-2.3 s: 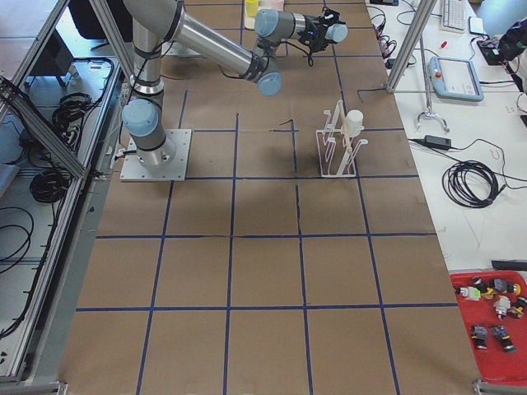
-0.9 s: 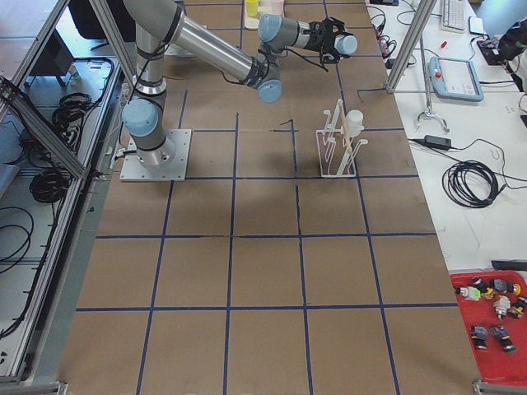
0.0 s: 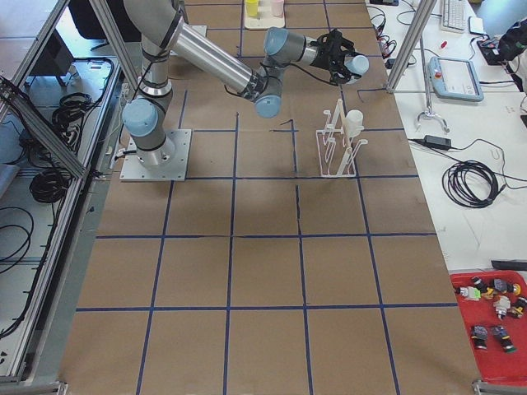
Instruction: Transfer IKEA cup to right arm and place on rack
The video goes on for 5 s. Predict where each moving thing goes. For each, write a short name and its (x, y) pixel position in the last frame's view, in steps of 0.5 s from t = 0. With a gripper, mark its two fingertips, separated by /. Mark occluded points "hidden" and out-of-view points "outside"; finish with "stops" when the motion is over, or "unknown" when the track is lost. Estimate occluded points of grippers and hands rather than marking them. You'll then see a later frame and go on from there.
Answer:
light blue cup: (356, 68) (360, 82) (363, 95) (364, 104) (365, 108) (366, 112) (367, 115) (368, 120) (370, 124) (371, 128) (371, 130)
robot's right gripper: (363, 59)/(361, 77) (367, 71)/(364, 89) (371, 87)/(369, 103) (373, 95)/(370, 111) (374, 102)/(371, 118) (374, 103)/(372, 119) (374, 104)/(372, 120) (375, 110)/(373, 126) (378, 114)/(375, 130) (379, 119)/(377, 135) (379, 122)/(377, 137)

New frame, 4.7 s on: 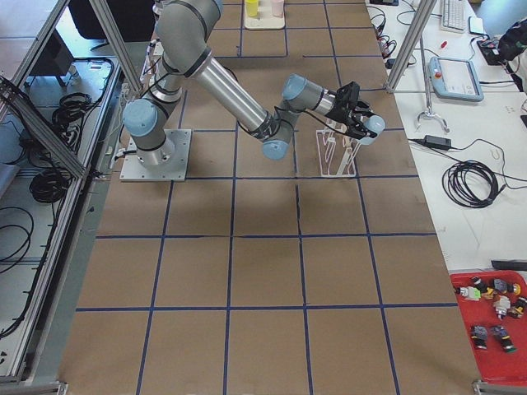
light blue cup: (371, 129) (371, 131) (371, 133) (370, 134) (369, 135) (368, 135) (366, 139) (363, 145) (361, 149) stops
robot's right gripper: (379, 120)/(377, 136) (379, 122)/(377, 138) (378, 124)/(376, 139) (378, 124)/(376, 140) (377, 126)/(375, 141) (376, 126)/(374, 142) (375, 128)/(373, 144) (375, 128)/(373, 144) (374, 124)/(371, 146) (376, 122)/(372, 143) (377, 107)/(373, 130)

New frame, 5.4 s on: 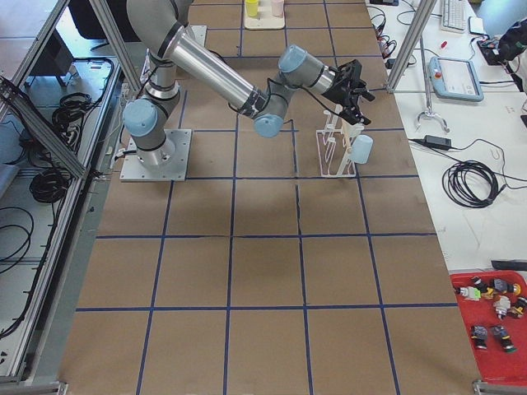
robot's right gripper: (374, 101)/(370, 123) (360, 98)/(356, 119) (351, 93)/(347, 114) (343, 90)/(339, 110) (332, 83)/(328, 102) (326, 79)/(323, 97) (313, 78)/(310, 96) (305, 73)/(302, 90) (292, 61)/(290, 77) (283, 56)/(281, 72) (279, 55)/(277, 72)

